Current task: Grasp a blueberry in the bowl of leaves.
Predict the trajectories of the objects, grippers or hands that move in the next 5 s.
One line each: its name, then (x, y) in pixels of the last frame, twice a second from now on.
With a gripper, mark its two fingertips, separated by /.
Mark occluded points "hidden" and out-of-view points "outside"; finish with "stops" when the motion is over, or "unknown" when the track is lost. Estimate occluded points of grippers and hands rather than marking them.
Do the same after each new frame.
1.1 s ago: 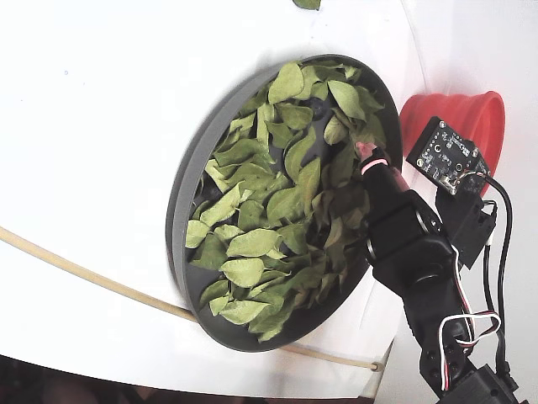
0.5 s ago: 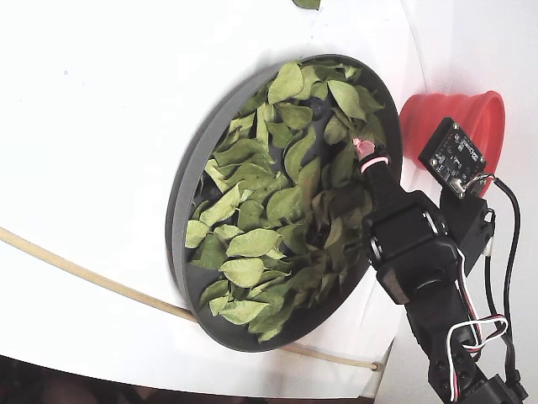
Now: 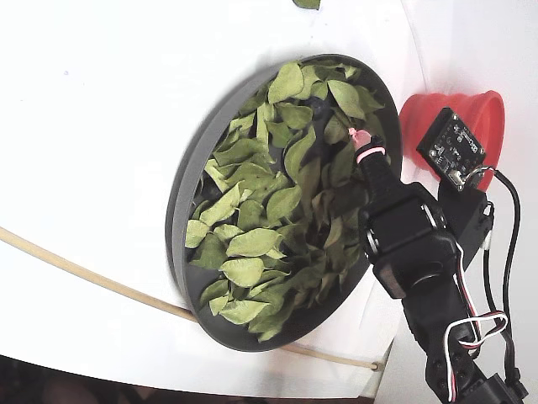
light green leaf: (287, 82) (287, 82) (287, 82) (287, 83) (287, 86) (287, 88) (287, 91) (286, 93) (285, 95) (283, 101) (282, 102)
pointed green leaf: (347, 99) (347, 99) (347, 99) (347, 99) (347, 100) (347, 101) (347, 102) (348, 105) (349, 108) stops
gripper: (374, 158)/(367, 145) (366, 152)/(360, 138) (349, 139)/(343, 125) (342, 125)/(336, 111) (327, 114)/(321, 100) (325, 115)/(319, 101) (318, 120)/(312, 108) (320, 118)/(316, 112) (324, 121)/(321, 116) (332, 134)/(329, 129) (348, 144)/(345, 139)

